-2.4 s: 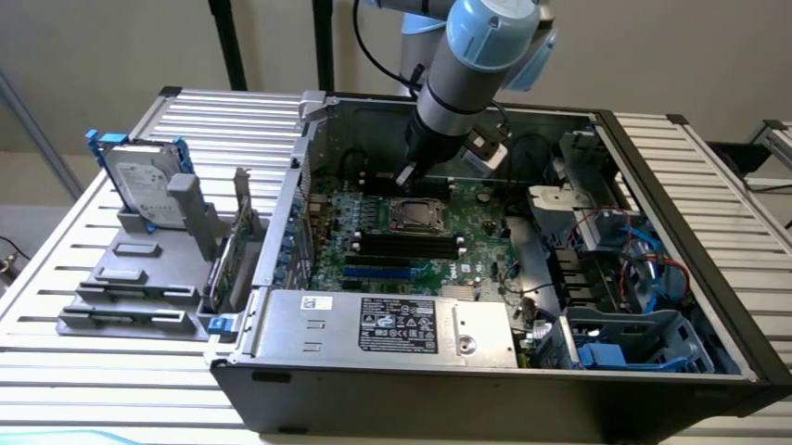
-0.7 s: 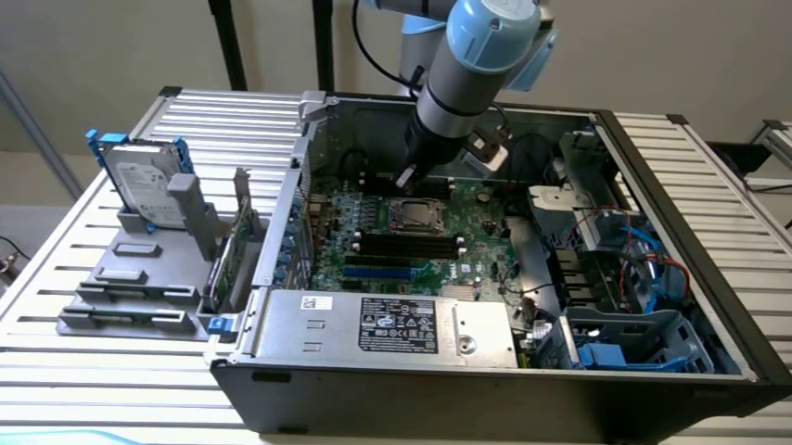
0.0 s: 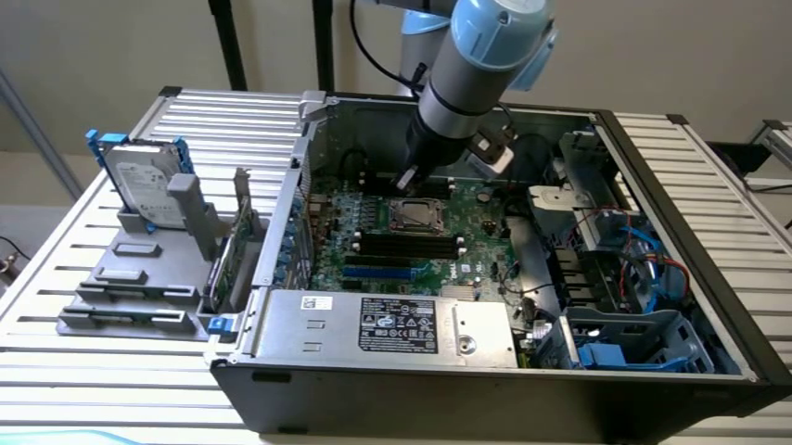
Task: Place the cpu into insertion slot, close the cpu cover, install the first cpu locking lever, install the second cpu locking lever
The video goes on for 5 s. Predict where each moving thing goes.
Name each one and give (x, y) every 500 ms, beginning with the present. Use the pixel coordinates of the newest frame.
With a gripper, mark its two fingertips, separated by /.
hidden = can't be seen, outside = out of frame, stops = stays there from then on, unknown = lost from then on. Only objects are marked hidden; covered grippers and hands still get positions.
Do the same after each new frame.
gripper: (408, 195)/(408, 194) (409, 195)/(410, 195) (409, 199)/(409, 199) (406, 204)/(406, 203) (402, 207)/(402, 207) (401, 211)/(401, 210) (397, 213)/(398, 213) (396, 215)/(396, 215) (395, 215)/(395, 215) (392, 217)/(393, 217) (388, 219)/(389, 219)

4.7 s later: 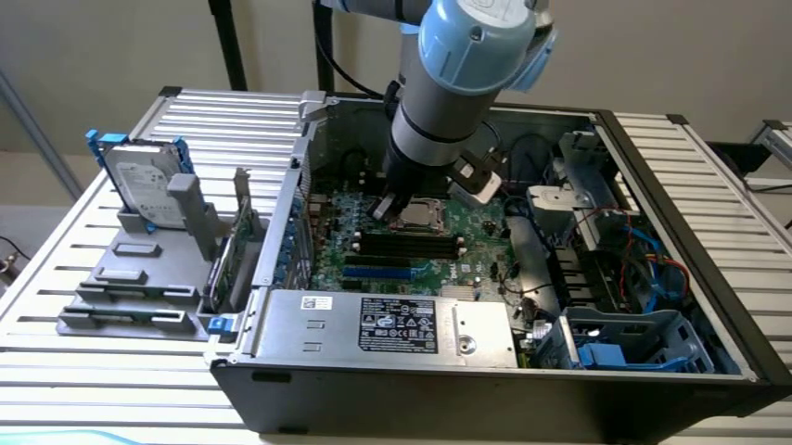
gripper: (391, 218)/(391, 217) (388, 221)/(388, 221) (386, 225)/(386, 225) (384, 229)/(384, 229) stops

